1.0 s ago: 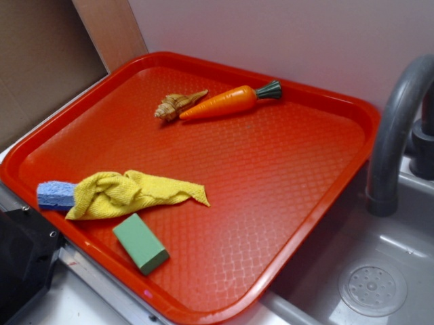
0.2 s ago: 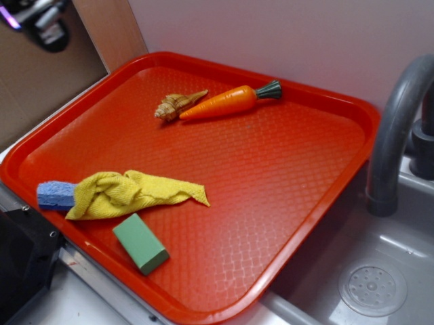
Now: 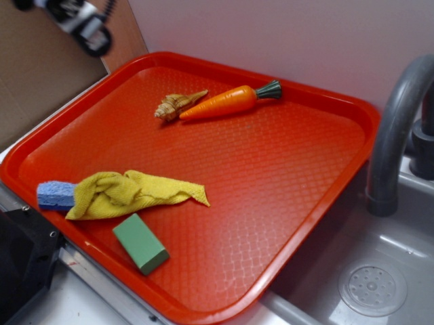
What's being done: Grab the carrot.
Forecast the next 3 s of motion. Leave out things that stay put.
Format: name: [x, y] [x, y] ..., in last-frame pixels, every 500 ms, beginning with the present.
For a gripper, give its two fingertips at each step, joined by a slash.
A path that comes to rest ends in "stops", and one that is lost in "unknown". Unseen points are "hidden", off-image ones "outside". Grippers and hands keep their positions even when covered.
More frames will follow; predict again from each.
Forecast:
orange toy carrot: [232, 101] [232, 101] [232, 101] [232, 101] [230, 102] [175, 76] [142, 61]
robot's right gripper: [80, 19]/[105, 37] [167, 38]/[183, 67] [210, 71]/[226, 101] [236, 83]/[251, 113] [237, 90]/[247, 113] [190, 67]/[206, 88] [130, 36]/[154, 52]

